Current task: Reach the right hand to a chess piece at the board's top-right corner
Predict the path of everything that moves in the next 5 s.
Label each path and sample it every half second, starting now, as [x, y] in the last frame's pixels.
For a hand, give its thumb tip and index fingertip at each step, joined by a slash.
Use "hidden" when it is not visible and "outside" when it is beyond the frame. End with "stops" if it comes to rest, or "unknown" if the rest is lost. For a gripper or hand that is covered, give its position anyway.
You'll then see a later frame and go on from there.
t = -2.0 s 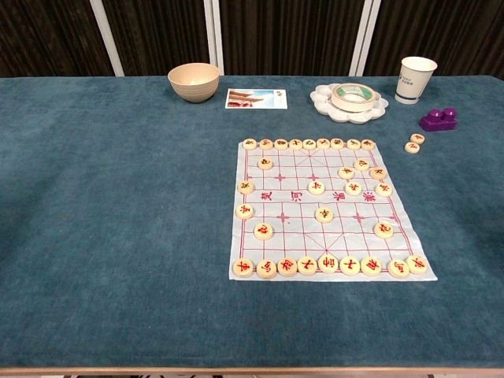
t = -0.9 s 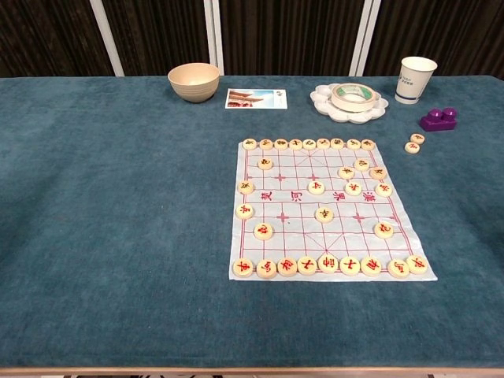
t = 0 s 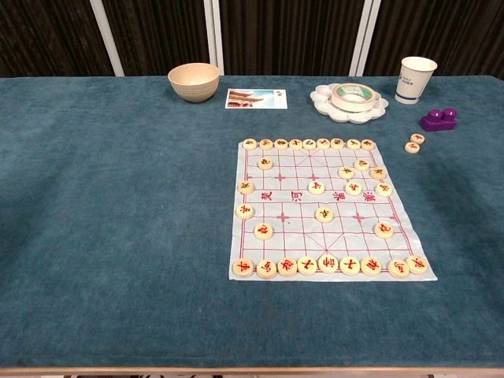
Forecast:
right robot hand: outside [459, 150]/[443, 126] [431, 171]/[417, 148] [408, 180]/[396, 158] [394, 187]/[385, 165] [390, 191]/[381, 170] [388, 197]/[380, 176] [387, 199]/[380, 179] [387, 199]/[380, 181] stops

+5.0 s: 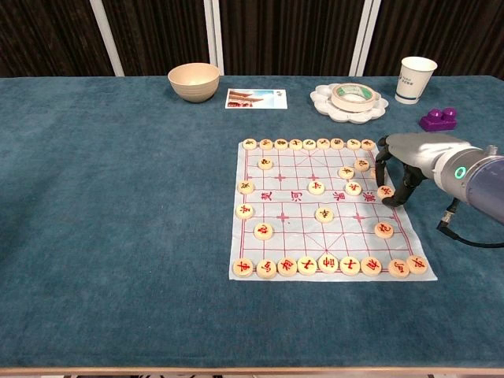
round wooden chess piece with red character: [385, 192] [388, 184] [389, 169] [382, 164] [380, 163] [383, 166] [385, 168] [381, 169] stops
right robot hand: [383, 201]/[380, 185] [387, 192]/[383, 177] [389, 176]/[385, 162] [380, 171]/[377, 157] [378, 170]/[376, 156] [381, 172]/[379, 159] [383, 174]/[380, 161] [380, 176]/[377, 162] stops

